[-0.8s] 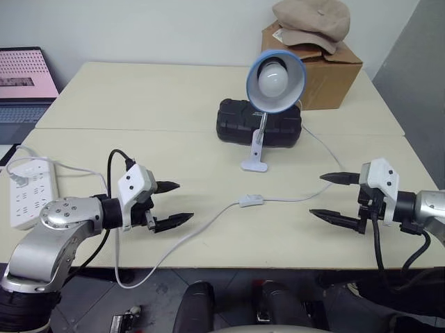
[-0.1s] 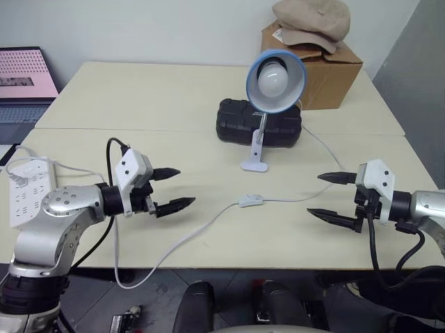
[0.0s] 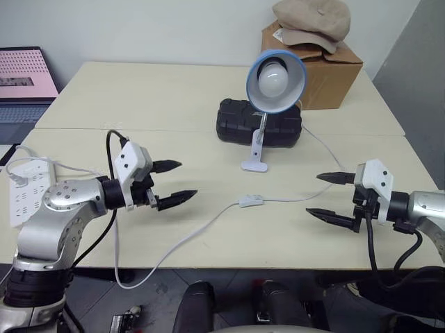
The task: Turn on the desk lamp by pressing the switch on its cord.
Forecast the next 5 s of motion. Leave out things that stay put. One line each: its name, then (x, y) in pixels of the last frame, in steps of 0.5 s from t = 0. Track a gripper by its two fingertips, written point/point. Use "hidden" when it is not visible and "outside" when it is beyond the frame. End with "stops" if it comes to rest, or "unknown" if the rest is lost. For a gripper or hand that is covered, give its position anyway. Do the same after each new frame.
white inline cord switch: (251, 200) (251, 200) (251, 200) (252, 201) (253, 201) (256, 196) (262, 185) (269, 173) stops
left gripper: (182, 164)/(197, 191) (221, 172)/(229, 198) (234, 187)/(241, 210) (241, 193)/(247, 214) (244, 195)/(248, 210) (248, 193)/(251, 204) (254, 181)/(259, 193) (260, 170)/(266, 182) stops
right gripper: (316, 177)/(305, 209) (316, 182)/(300, 206) (317, 192)/(297, 216) (317, 195)/(296, 219) (317, 192)/(296, 216) (309, 186)/(292, 209) (288, 174)/(282, 197) (267, 163)/(273, 184) (267, 161)/(272, 182) (265, 160)/(270, 181) (264, 163)/(267, 177)

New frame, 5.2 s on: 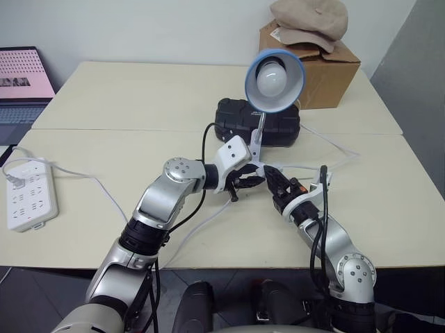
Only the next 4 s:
white inline cord switch: (269, 169) (269, 170) (269, 169) (269, 169) (269, 169) (269, 169) (268, 170) (262, 183) (263, 186)
left gripper: (259, 167)/(266, 179) (258, 167)/(265, 179) (259, 167)/(266, 179) (259, 166)/(266, 178) (259, 166)/(266, 179) (259, 166)/(266, 178) (257, 166)/(264, 178) (254, 177)/(258, 191) (254, 178)/(259, 197)
right gripper: (264, 165)/(266, 175) (263, 167)/(265, 174) (264, 164)/(266, 175) (265, 163)/(267, 175) (264, 167)/(265, 173) (266, 164)/(268, 175) (270, 187)/(273, 194) (312, 184)/(290, 211) (319, 178)/(299, 209)

